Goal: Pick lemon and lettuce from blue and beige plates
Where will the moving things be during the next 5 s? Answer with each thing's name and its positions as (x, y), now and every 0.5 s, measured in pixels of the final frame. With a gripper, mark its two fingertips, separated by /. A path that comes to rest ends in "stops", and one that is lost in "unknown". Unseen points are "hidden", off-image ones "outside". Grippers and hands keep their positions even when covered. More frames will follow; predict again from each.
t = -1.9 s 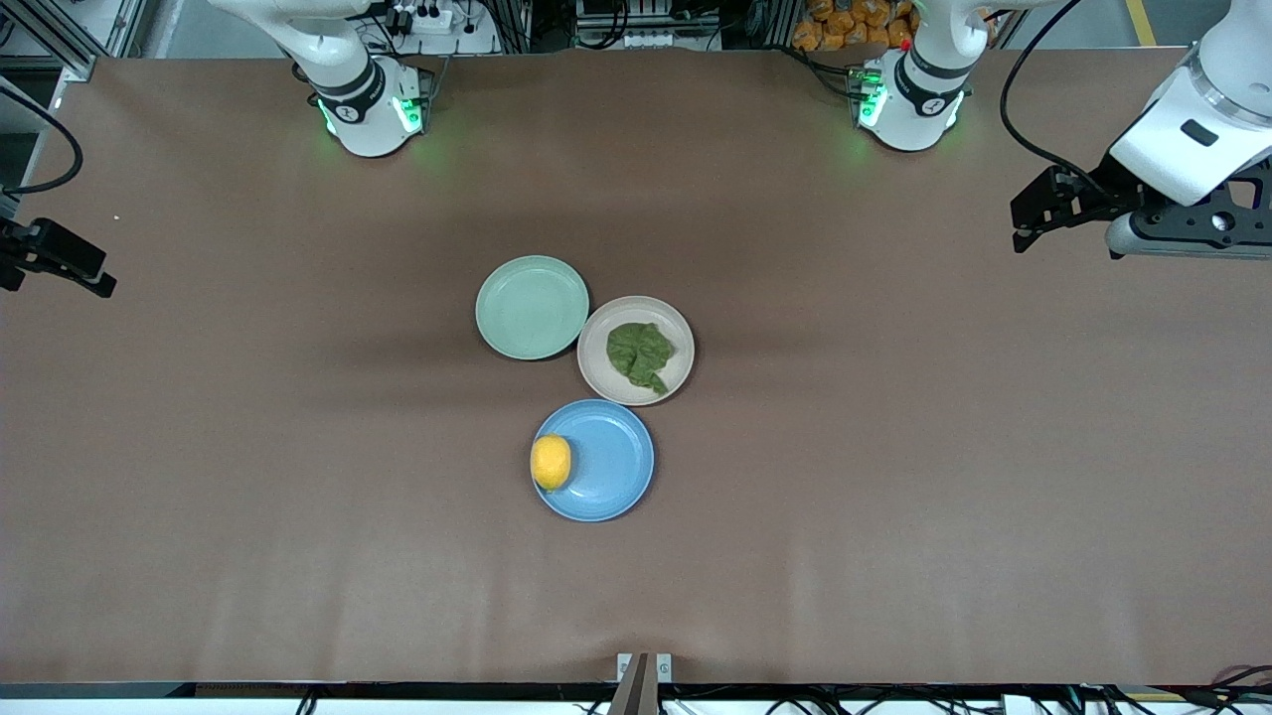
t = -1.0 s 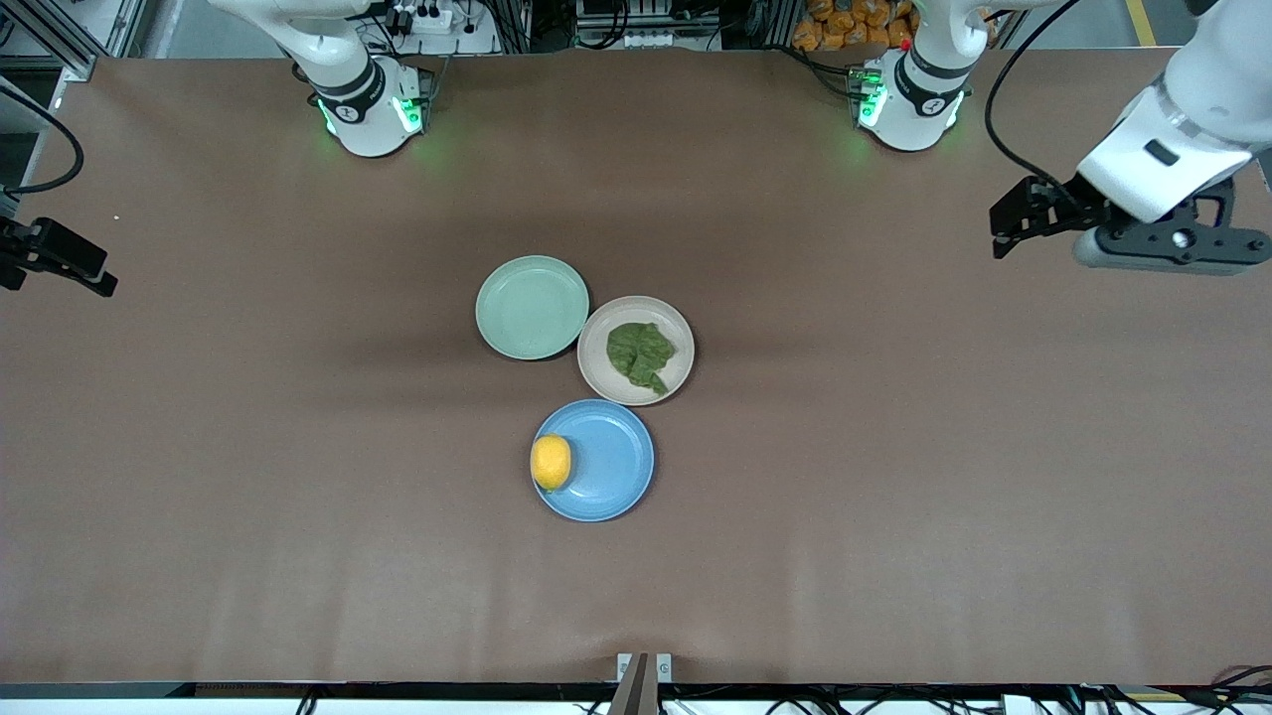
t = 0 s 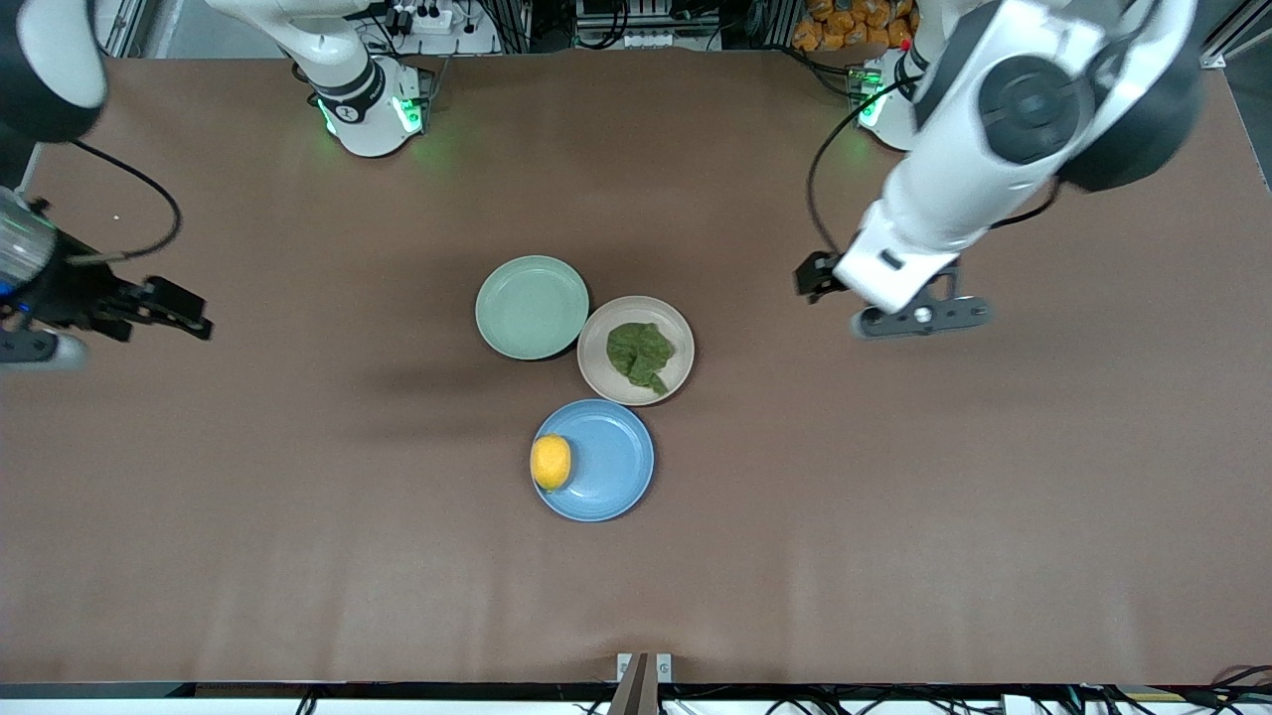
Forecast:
yellow lemon: (551, 463) (551, 463) (551, 463) (551, 463) (551, 463) (551, 463) (553, 463) (556, 464) (551, 462) (496, 455) (397, 448)
robot's left gripper: (813, 298)/(884, 291) (716, 328)/(778, 313) (663, 354)/(717, 332) (627, 353)/(677, 332) (619, 356)/(666, 336) (623, 354)/(669, 336) (617, 357)/(660, 341) (628, 356)/(641, 352) (640, 346)/(642, 346) (663, 349)/(665, 348) (732, 387)/(734, 386)
robot's right gripper: (132, 334)/(206, 332) (265, 406)/(331, 406) (413, 448)/(472, 451) (484, 458)/(540, 456) (500, 462)/(555, 457) (519, 465)/(573, 458) (531, 465)/(584, 456) (543, 467)/(580, 460) (534, 469)/(569, 464) (501, 454)/(539, 451) (389, 455)/(429, 451)

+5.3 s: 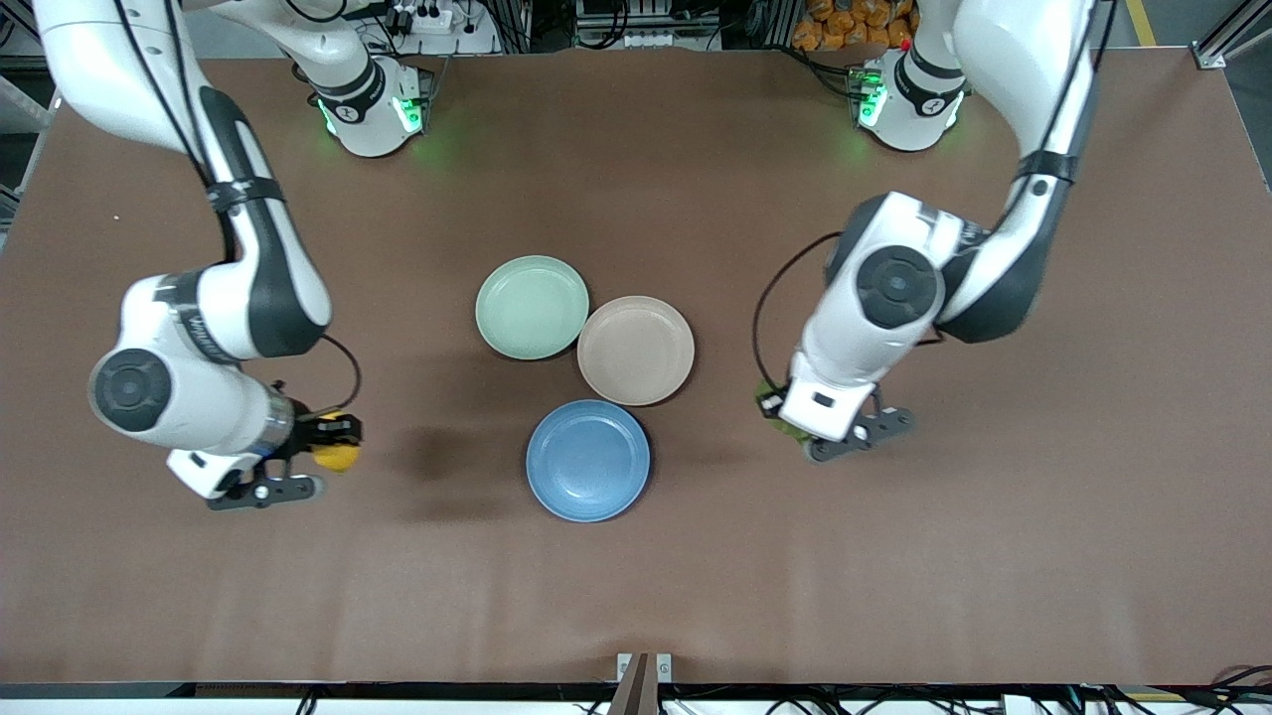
yellow lemon: (336, 443) (306, 429) (276, 415) (282, 410) (293, 401) stops
green lettuce leaf: (799, 417) (852, 433) (905, 448) (902, 465) (866, 478) stops
robot's left gripper: (788, 413)/(791, 413) (884, 446)/(886, 445) (921, 455)/(923, 454) (896, 453)/(918, 450) (891, 461)/(948, 453) (915, 413)/(976, 404) (925, 333)/(987, 323) (939, 311)/(1005, 304) (977, 307)/(1053, 304) (1009, 233)/(1093, 234) (1021, 216)/(1108, 217)
robot's right gripper: (314, 445)/(355, 440) (244, 416)/(282, 410) (243, 410)/(278, 405) (264, 411)/(297, 408) (268, 411)/(310, 407) (244, 404)/(295, 397) (212, 393)/(266, 388) (155, 345)/(217, 349) (103, 336)/(176, 338) (62, 315)/(138, 319) (41, 304)/(119, 309)

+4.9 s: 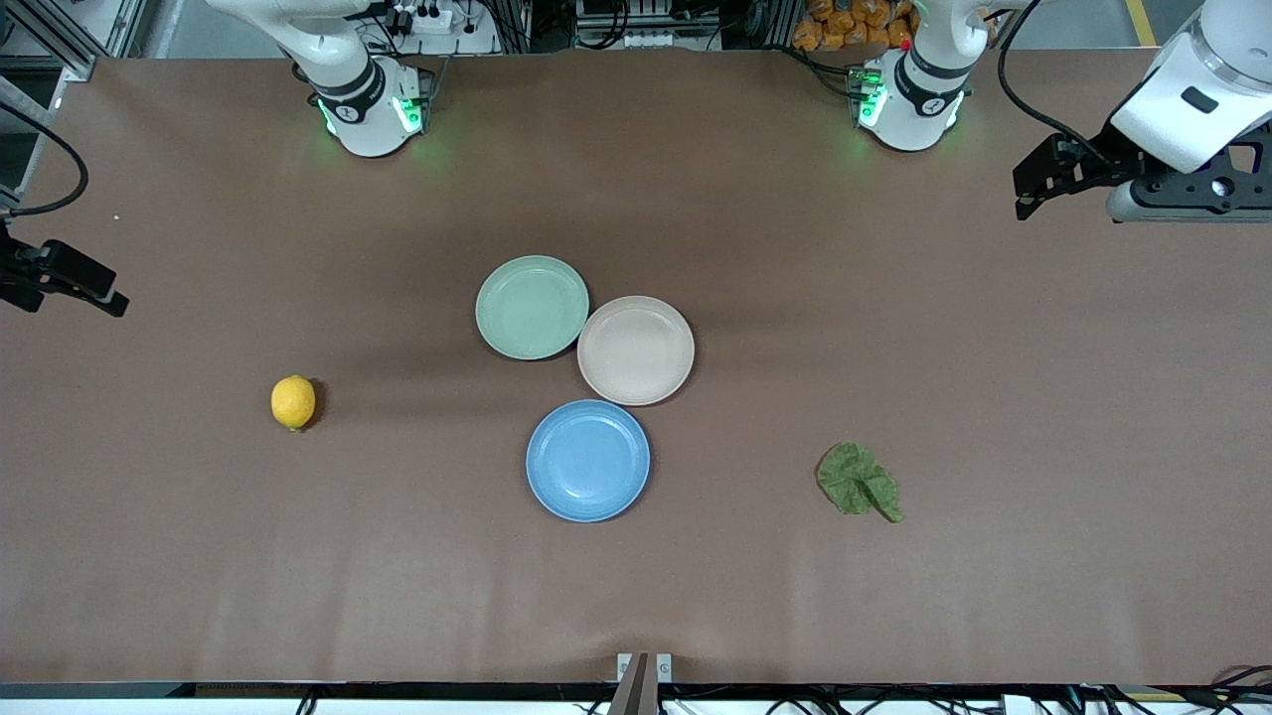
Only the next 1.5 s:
robot's right gripper: (43, 305)/(121, 309) (35, 297)/(114, 301) (36, 293)/(115, 297) (52, 278)/(130, 282)

